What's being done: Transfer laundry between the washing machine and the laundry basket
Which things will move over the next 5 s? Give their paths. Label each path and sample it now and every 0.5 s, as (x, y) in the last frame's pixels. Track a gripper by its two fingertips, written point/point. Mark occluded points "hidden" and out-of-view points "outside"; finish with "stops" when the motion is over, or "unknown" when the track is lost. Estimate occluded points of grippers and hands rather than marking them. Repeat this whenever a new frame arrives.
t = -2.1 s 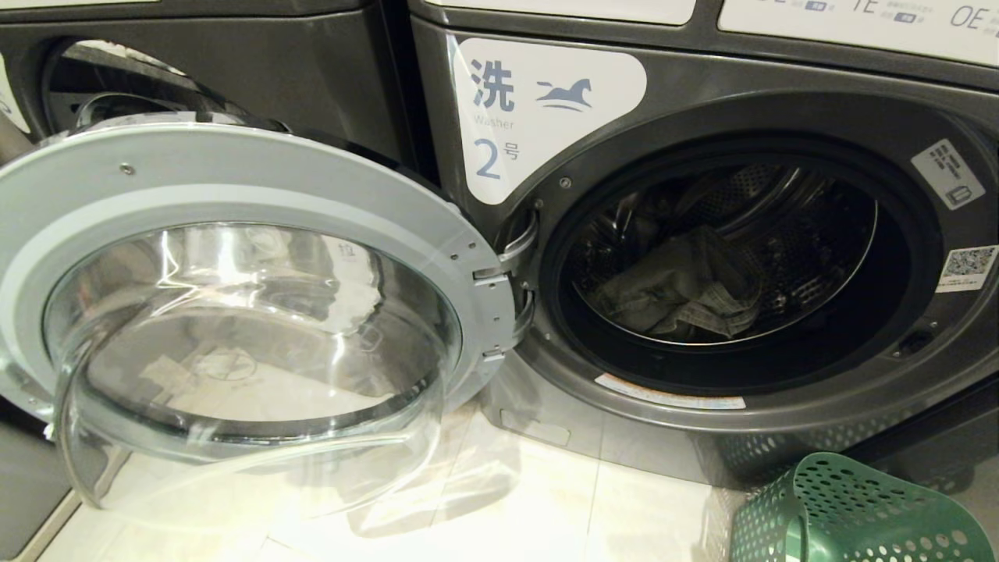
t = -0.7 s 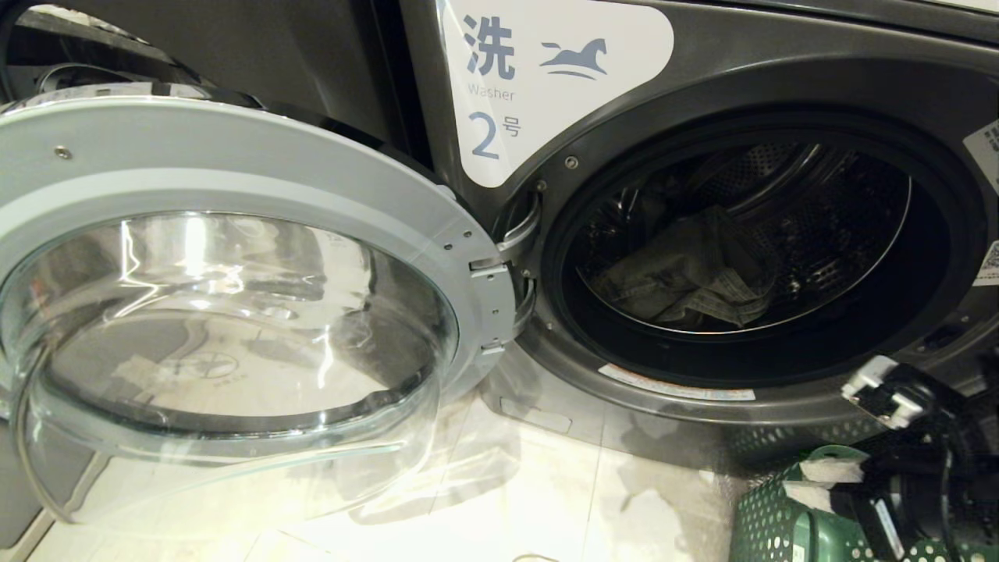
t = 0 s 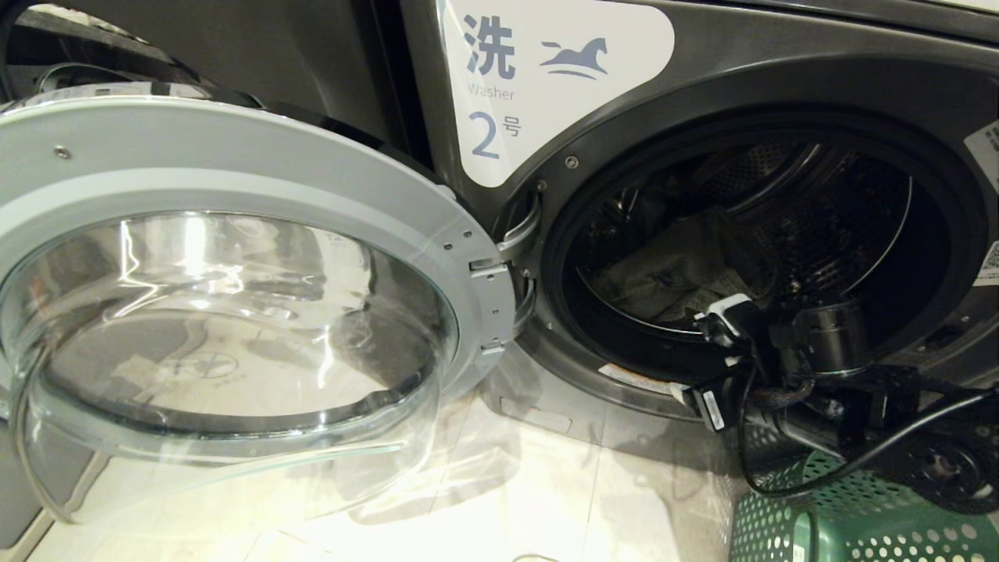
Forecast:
gray denim garment: (684, 273) (684, 273) (684, 273) (684, 273) (684, 273) (684, 273) (685, 281) (686, 291) (721, 317) (807, 368) (857, 393)
robot's right gripper: (675, 385)/(733, 362) (665, 342)/(733, 326) (668, 316)/(738, 308) (671, 297)/(737, 294) (658, 294)/(712, 292) (688, 294)/(693, 293) (699, 277)/(705, 277) (682, 301)/(689, 301) (755, 285)/(763, 284) (902, 304)/(914, 303) (989, 296)/outside

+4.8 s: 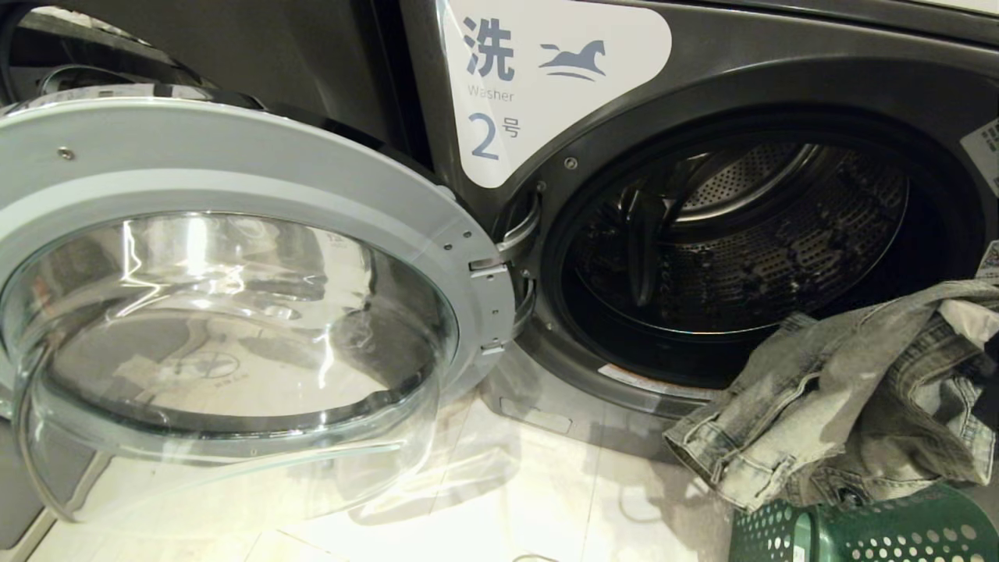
gray denim garment: (859, 398) (857, 392) (891, 463) (879, 463) (878, 468) (885, 479) (895, 490) (879, 481) (866, 476) (903, 512) (887, 512)
round glass washing machine door: (222, 304) (223, 305) (253, 318) (275, 334) (281, 339) (283, 340) (283, 340) (250, 356) (195, 382) (97, 446) (97, 443)
robot's right gripper: (950, 297)/(963, 296) outside outside outside outside outside outside outside outside outside outside

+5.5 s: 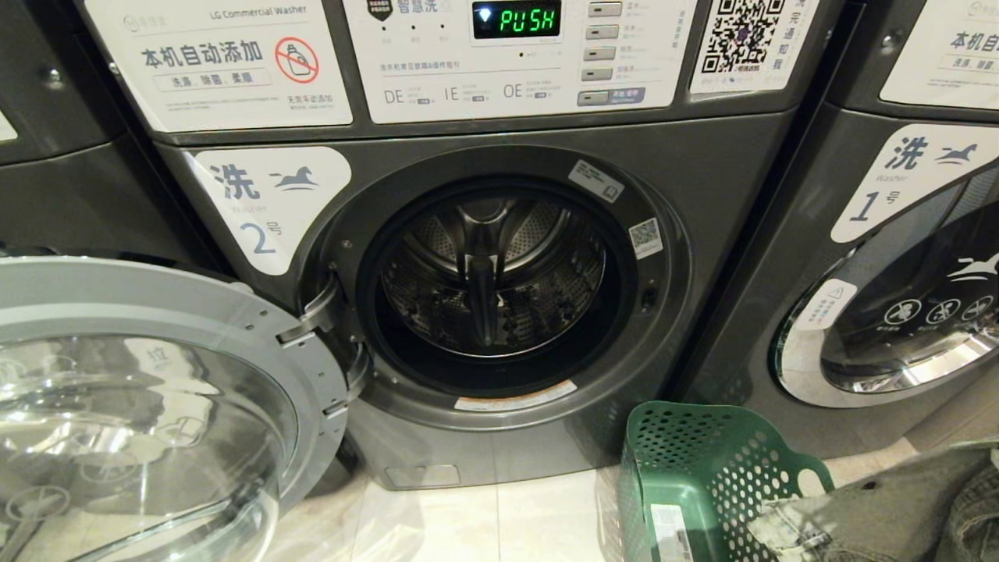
gray denim garment: (898, 523) (832, 513) (802, 507) (762, 508) (684, 531) stops
robot's right gripper: (997, 444)/outside (942, 458)/(953, 458) (885, 460)/(896, 461) (852, 440)/(868, 442) (820, 431)/(891, 440) (821, 438)/(917, 448) (835, 451)/(943, 459) (855, 466)/(972, 472) (925, 483)/(992, 488) outside outside

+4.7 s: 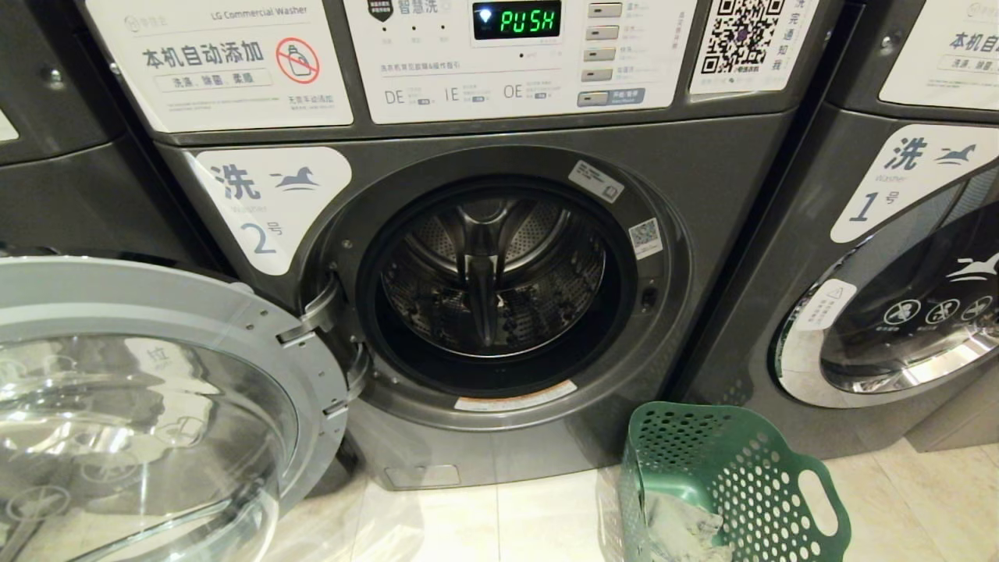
gray denim garment: (684, 531) (684, 531) (684, 531) (679, 541) (676, 550) (672, 538) (669, 527) (662, 497) (659, 484) stops
round glass washing machine door: (97, 443) (97, 443) (97, 443) (108, 442) (119, 442) (135, 423) (152, 403) (181, 365) (192, 350) stops

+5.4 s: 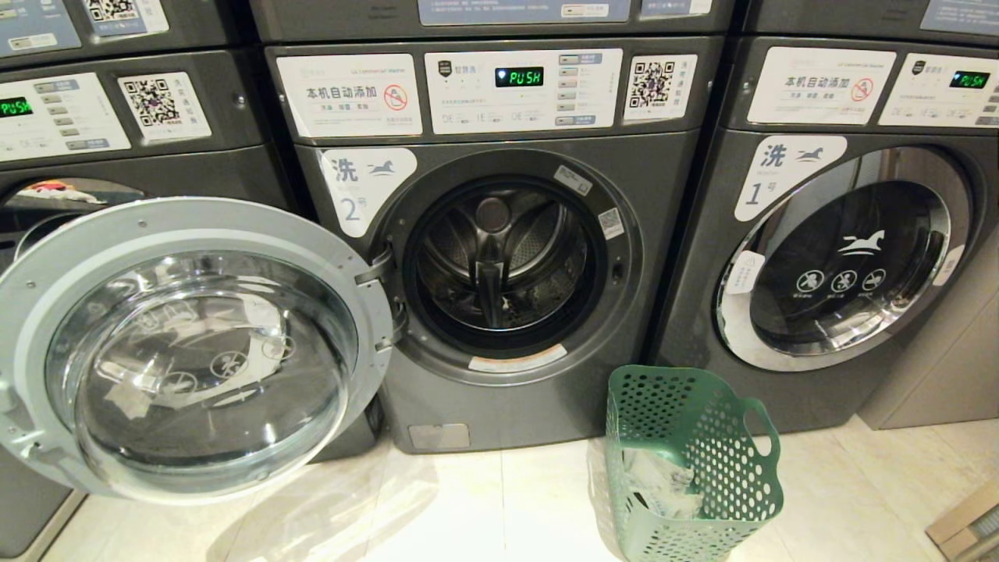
round glass washing machine door: (192, 350) (192, 350) (192, 350) (192, 350) (192, 350) (192, 350) (192, 350) (192, 350) (191, 351) (188, 364) (194, 390)
robot's left gripper: outside outside outside outside outside outside (45, 122)/(48, 120) (34, 187)/(37, 186) (62, 212)/(64, 211) (83, 253)/(86, 252) (104, 276)/(107, 274)

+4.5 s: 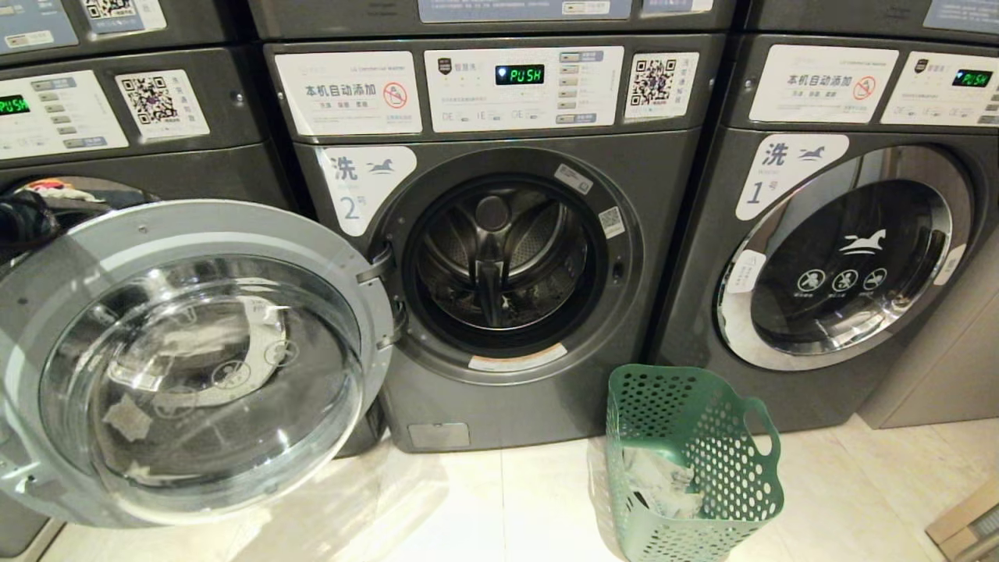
round glass washing machine door: (187, 365) (197, 392) (254, 411) (374, 416) (455, 383) (499, 334) (511, 310) (513, 305) (509, 310) (505, 315) (512, 306)
robot's left gripper: (84, 254)/(87, 253) (106, 278)/(109, 276) (153, 292)/(156, 290) (269, 292)/(272, 290) (412, 254)/(415, 252) (468, 247)/(470, 245) (341, 213)/(344, 211) (212, 194)/(215, 191) (212, 198)/(215, 195) (219, 206)/(221, 204) (205, 203)/(208, 200)
robot's right gripper: outside outside outside outside outside outside outside (791, 422)/(793, 421) (615, 396)/(616, 395) (601, 391)/(603, 390) (614, 382)/(616, 381)

